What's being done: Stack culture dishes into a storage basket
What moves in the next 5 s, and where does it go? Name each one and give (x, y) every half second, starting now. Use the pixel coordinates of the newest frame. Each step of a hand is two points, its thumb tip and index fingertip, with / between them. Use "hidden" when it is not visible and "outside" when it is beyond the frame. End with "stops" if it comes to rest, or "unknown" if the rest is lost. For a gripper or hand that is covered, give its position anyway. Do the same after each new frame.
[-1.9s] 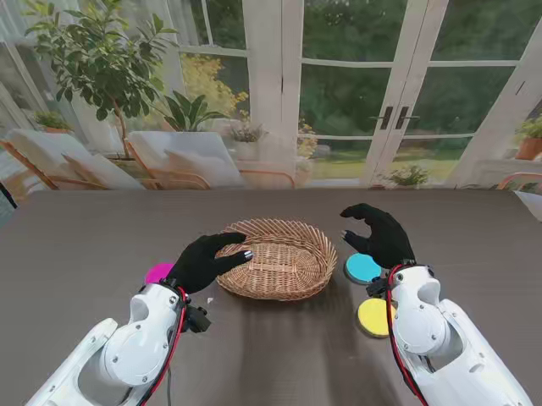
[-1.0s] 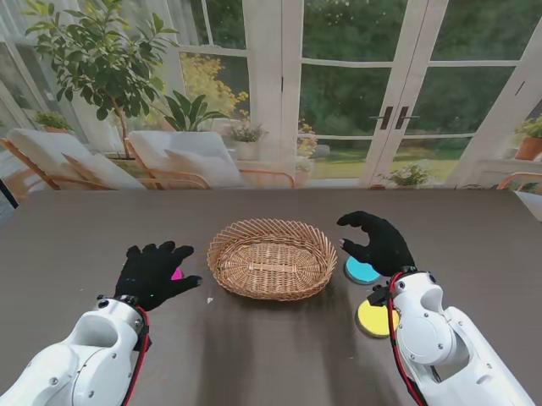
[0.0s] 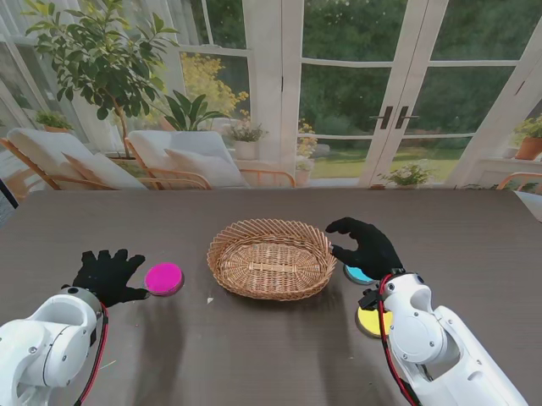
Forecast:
left black-gloved robot hand: (148, 294)/(143, 258) (146, 304)/(146, 265) (149, 309)/(151, 270) (153, 306)/(157, 268) (161, 297)/(163, 259) (170, 290)/(169, 253) (177, 289)/(174, 254) (178, 294)/(177, 258) (173, 297)/(179, 261) (172, 297)/(178, 262) (170, 304)/(173, 269)

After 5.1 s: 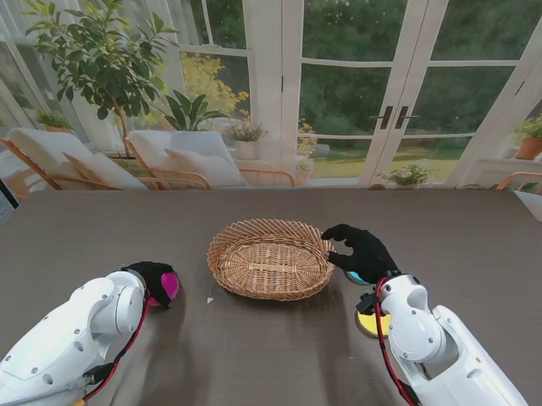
magenta culture dish: (161, 288) (183, 302) (206, 316) (235, 327) (256, 338) (262, 343) (269, 345) (271, 345) (272, 346) (273, 348) (274, 350)
left black-gloved robot hand: (169, 305)/(173, 270) (190, 321)/(197, 282) (212, 337)/(223, 295) (239, 349)/(252, 306) (257, 360)/(276, 320) (259, 365)/(283, 326) (268, 367)/(290, 328) (273, 367)/(292, 328) (274, 367)/(292, 328) (275, 368)/(294, 330) (276, 369)/(297, 331)

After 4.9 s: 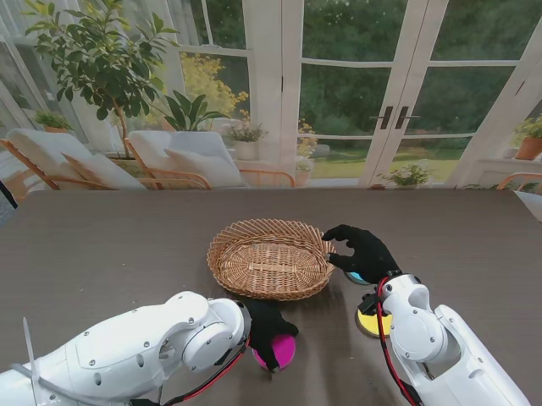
left black-gloved robot hand: (276, 370)/(297, 332) (273, 365)/(296, 325) (278, 360)/(297, 332) (280, 344)/(294, 331) (281, 330)/(291, 331) (282, 327)/(292, 330) (283, 325)/(292, 330) (290, 330)/(302, 323) (282, 319)/(291, 302) (266, 292)/(272, 269) (262, 273)/(264, 244)

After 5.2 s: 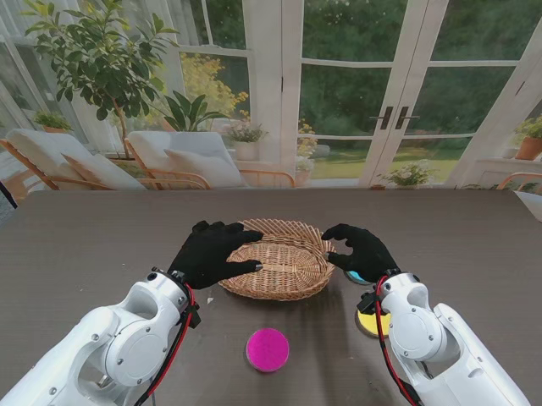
cyan culture dish: (363, 268) (363, 268) (363, 268) (363, 268) (363, 268) (363, 268) (363, 268) (363, 269) (365, 269) (363, 266) (343, 282)
left black-gloved robot hand: (261, 266)/(262, 235) (250, 265)/(246, 231) (235, 269)/(228, 236) (232, 270)/(224, 239) (231, 271)/(223, 239) (231, 271)/(223, 242) (232, 273)/(223, 243) stops
right black-gloved robot hand: (325, 255)/(322, 238) (326, 259)/(323, 241) (328, 263)/(324, 234) (339, 264)/(340, 231) (349, 272)/(350, 238) (353, 278)/(354, 244) (355, 284)/(355, 249) (352, 283)/(354, 250) (352, 281)/(355, 250) (351, 280)/(352, 247) (335, 303)/(327, 263)

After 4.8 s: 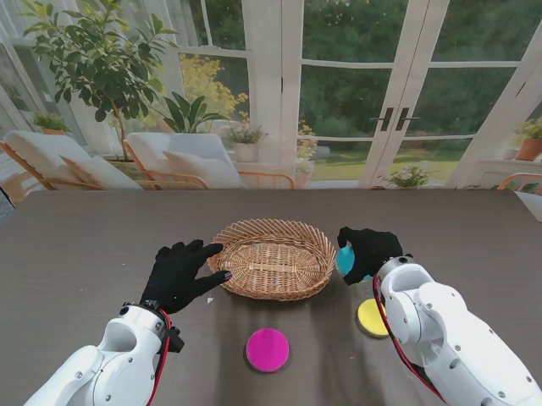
cyan culture dish: (355, 263) (321, 315) (285, 353) (273, 358) (263, 359) (262, 354) (264, 348) stops
left black-gloved robot hand: (230, 275)/(222, 246) (229, 274)/(222, 246) (229, 274)/(221, 246) (229, 275)/(220, 247) (229, 276)/(220, 249) (228, 277)/(218, 250) (227, 277)/(218, 251) (226, 278)/(218, 252) (226, 279)/(218, 255) stops
right black-gloved robot hand: (346, 281)/(341, 244) (317, 342)/(302, 297) (283, 380)/(263, 333) (271, 384)/(250, 340) (261, 386)/(239, 343) (258, 381)/(236, 340) (262, 374)/(240, 334) (266, 372)/(243, 333) (266, 372)/(242, 334) (268, 374)/(243, 335) (273, 371)/(248, 330)

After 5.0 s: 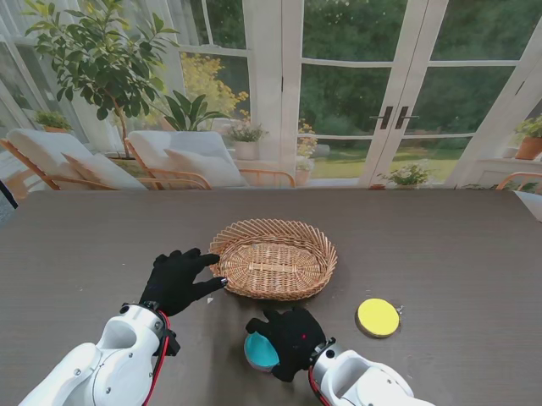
right black-gloved robot hand: (273, 371)/(248, 330) (291, 339)/(277, 299) (316, 321)/(308, 284) (343, 307)/(341, 272) (361, 306)/(365, 269) (360, 315)/(366, 279) (360, 319)/(368, 284) (359, 321)/(370, 286) (358, 326)/(370, 290) (358, 332)/(369, 293) (361, 333)/(368, 295)

